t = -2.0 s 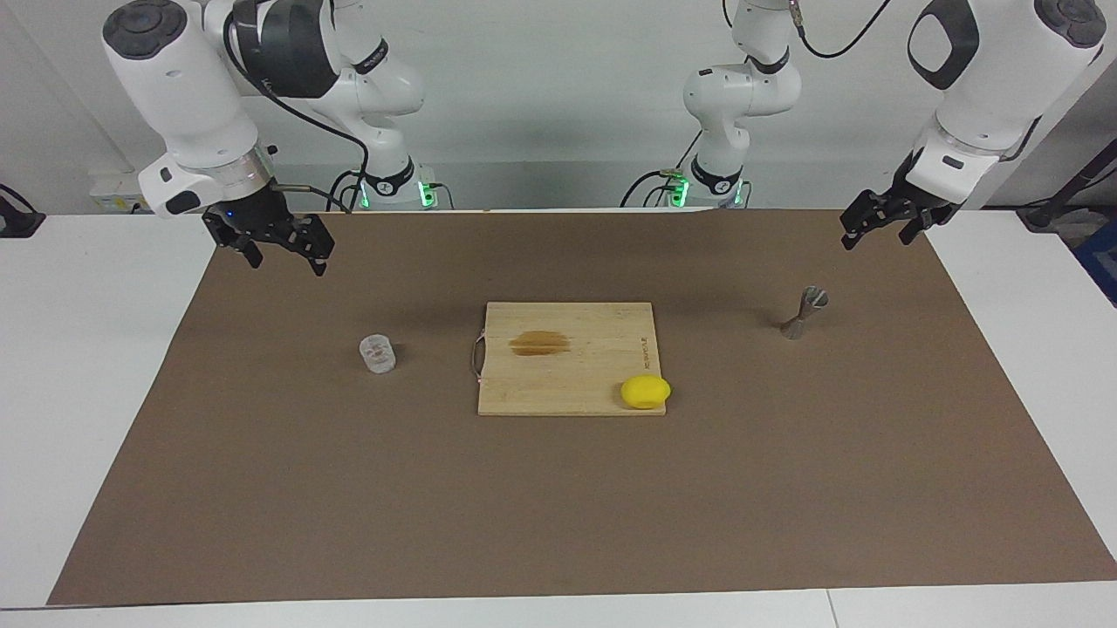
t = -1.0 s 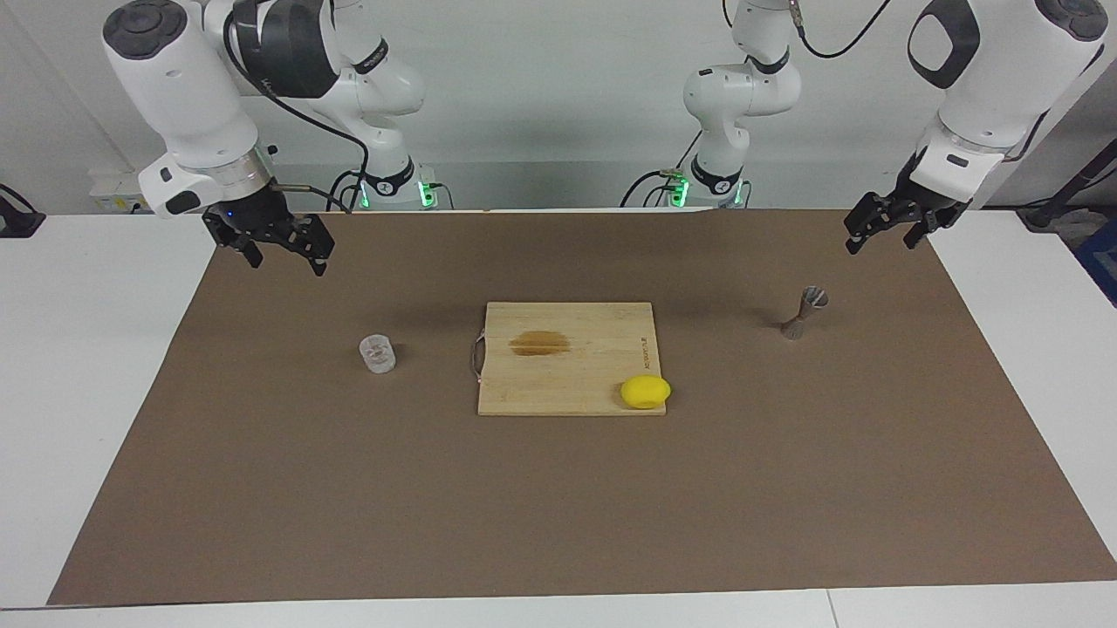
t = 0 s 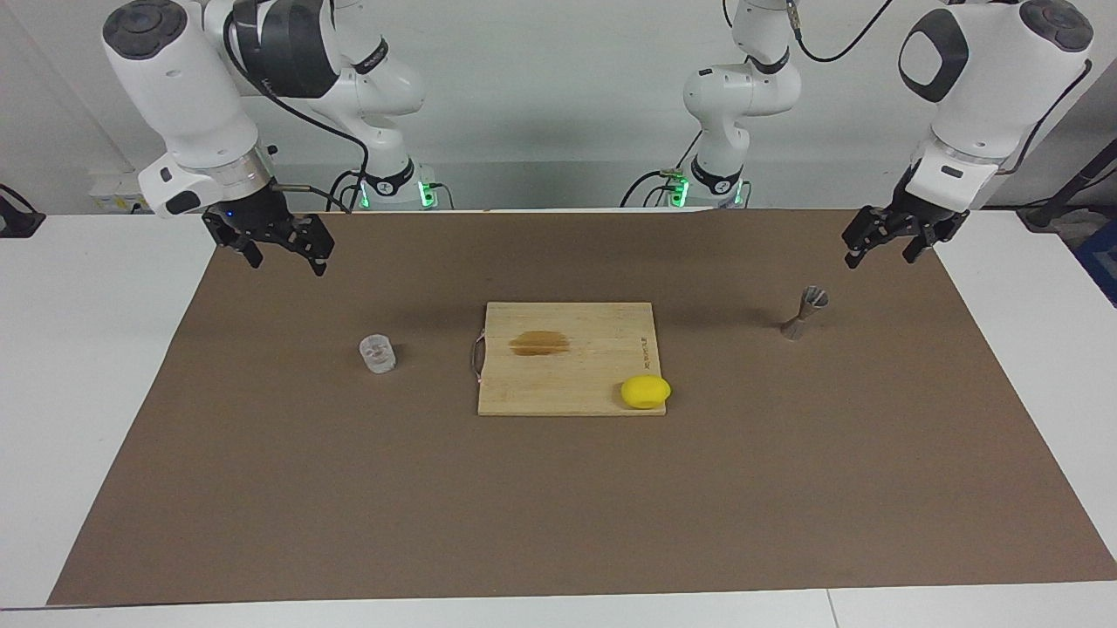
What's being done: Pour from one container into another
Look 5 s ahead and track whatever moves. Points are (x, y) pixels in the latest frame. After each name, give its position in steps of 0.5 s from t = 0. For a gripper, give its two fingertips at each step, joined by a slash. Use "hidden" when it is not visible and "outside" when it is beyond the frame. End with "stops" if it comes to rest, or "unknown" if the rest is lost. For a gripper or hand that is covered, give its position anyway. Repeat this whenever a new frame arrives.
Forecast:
robot's left gripper: (839, 270)/(893, 266) (807, 271)/(861, 268) (782, 264)/(834, 262) (823, 267)/(869, 283) (844, 277)/(877, 311) (856, 281)/(877, 325) (836, 289)/(856, 331) (812, 274)/(827, 315) (804, 275)/(819, 314) stops

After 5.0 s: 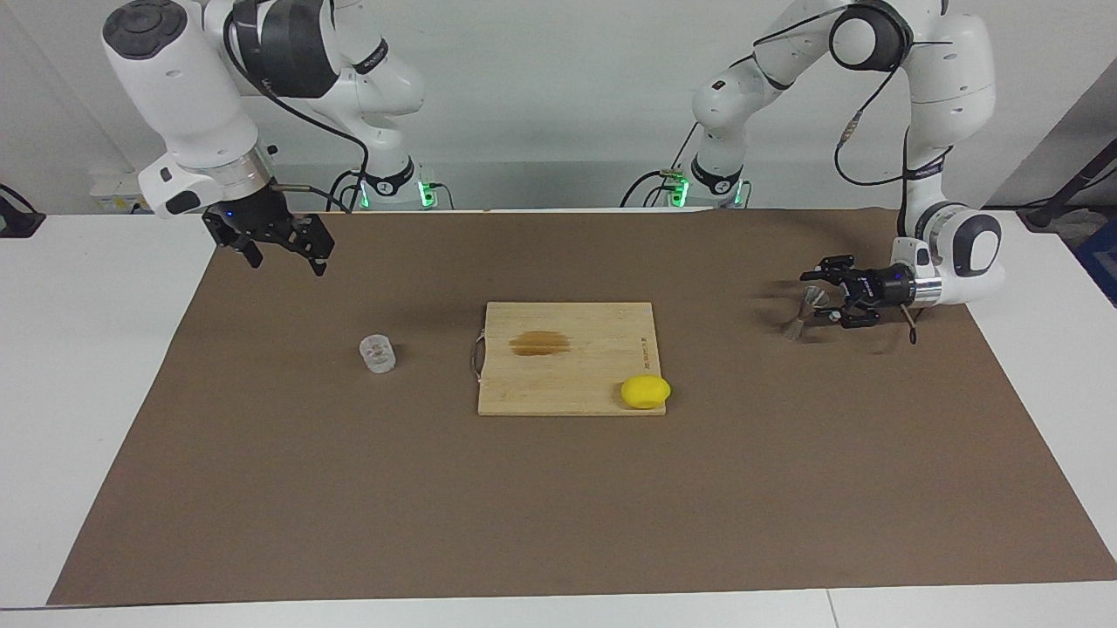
metal jigger: (805, 312) (802, 312) (801, 314) (782, 314) (726, 313) (650, 314) (586, 319) (531, 321) stops
robot's left gripper: (804, 279)/(817, 313) (805, 283)/(816, 311) (805, 288)/(815, 309) (795, 290)/(804, 312) (734, 287)/(739, 311) (656, 291)/(660, 316) (566, 298)/(572, 324) (526, 297)/(533, 320) (528, 304)/(536, 326) (533, 294)/(547, 332) (582, 281)/(598, 321)
robot's right gripper: (260, 263)/(319, 270) (260, 263)/(319, 270) (260, 263)/(319, 270) (260, 263)/(319, 270) (260, 263)/(319, 270) (260, 263)/(319, 270) (260, 263)/(319, 270) (259, 260)/(317, 270) (270, 275)/(314, 299) (307, 315)/(328, 351) (331, 341)/(338, 379)

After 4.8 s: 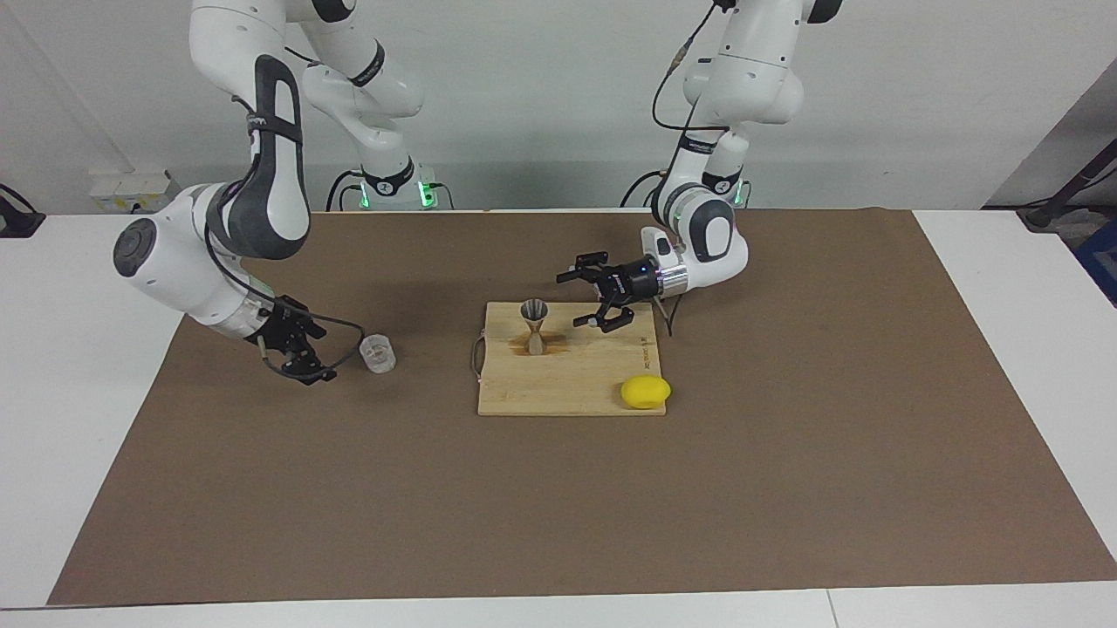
small clear cup: (377, 354) (377, 354) (377, 354) (375, 355) (374, 356) (382, 350) (418, 338) (460, 329) (489, 324) (497, 321) (494, 316)
robot's left gripper: (559, 283)/(575, 324) (648, 282)/(661, 321) (743, 275)/(750, 315) (821, 275)/(827, 319) (861, 242)/(880, 289) (863, 231)/(896, 276) (851, 207)/(902, 238) (848, 210)/(901, 235) (856, 223)/(914, 238) (877, 231)/(934, 236) (875, 234)/(931, 235)
robot's right gripper: (323, 337)/(332, 376) (350, 338)/(355, 377) (372, 336)/(371, 376) (380, 336)/(377, 375) (384, 348)/(381, 370) (382, 343)/(378, 364) (426, 330)/(425, 353) (466, 322)/(466, 346) (496, 318)/(497, 341) (503, 310)/(508, 332) (503, 303)/(509, 324)

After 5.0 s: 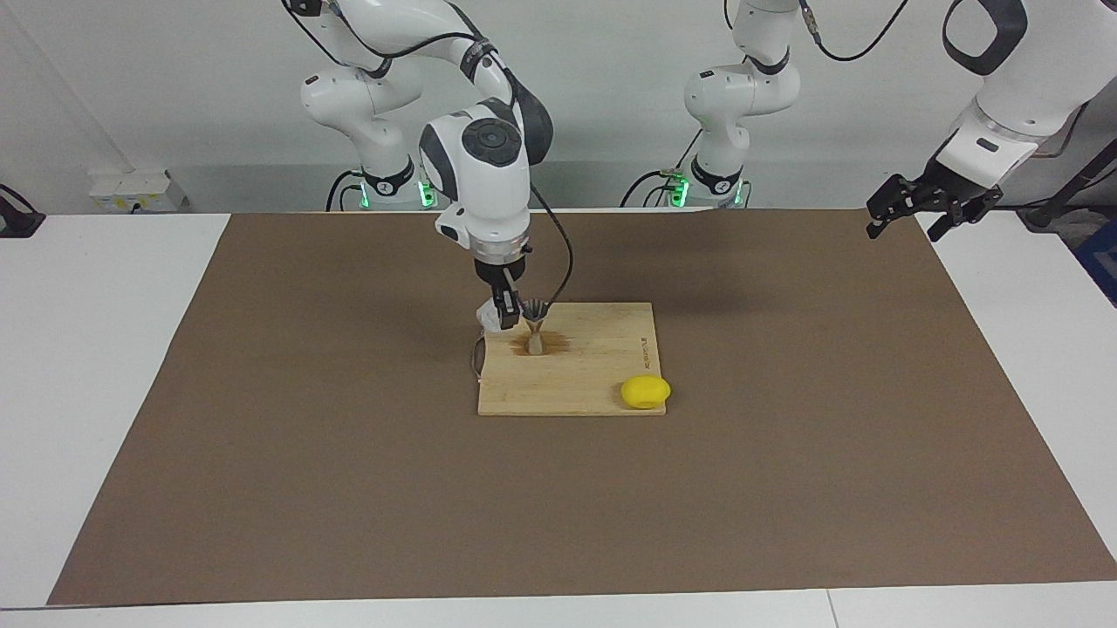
small clear cup: (494, 316) (503, 307) (504, 304) (504, 304) (501, 308) (492, 315) (450, 330) (409, 344) (371, 354) (357, 356) (356, 356)
robot's right gripper: (503, 303)/(510, 324) (506, 300)/(515, 320) (507, 298)/(517, 317) (508, 297)/(518, 316) (506, 297)/(513, 319) (506, 302)/(510, 325) (467, 324)/(466, 349) (409, 338)/(406, 362) (370, 347)/(367, 370) (364, 347)/(359, 373) (347, 336)/(337, 377)

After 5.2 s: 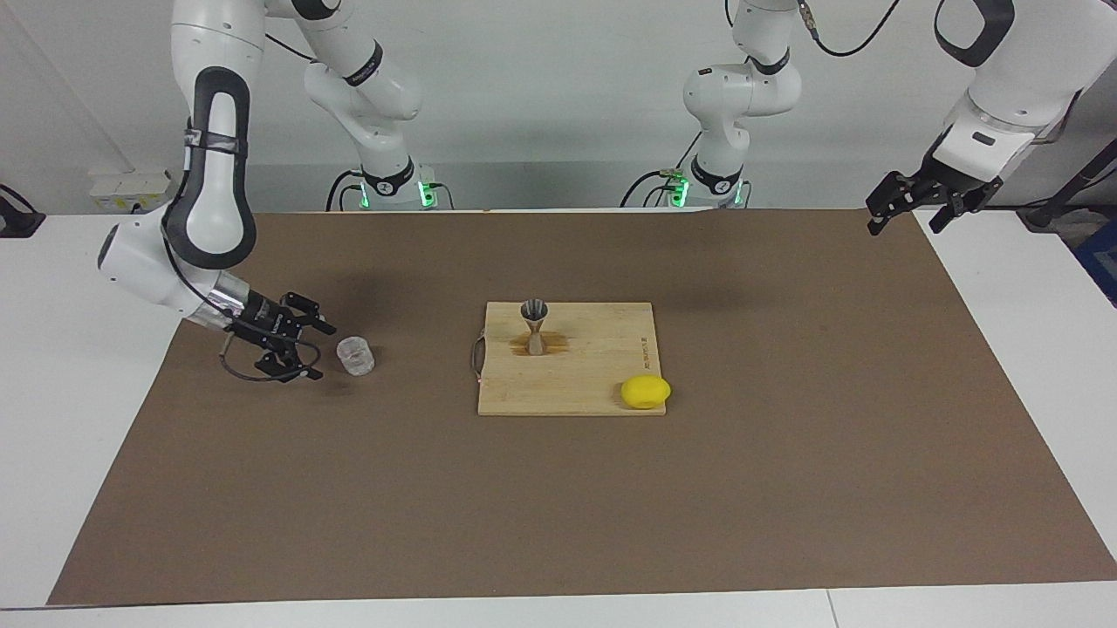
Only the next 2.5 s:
robot's right gripper: (331, 333)/(318, 374) (308, 318)/(317, 353) (321, 314)/(361, 332) (289, 280)/(343, 294) (264, 249)/(324, 260) (268, 249)/(328, 258)

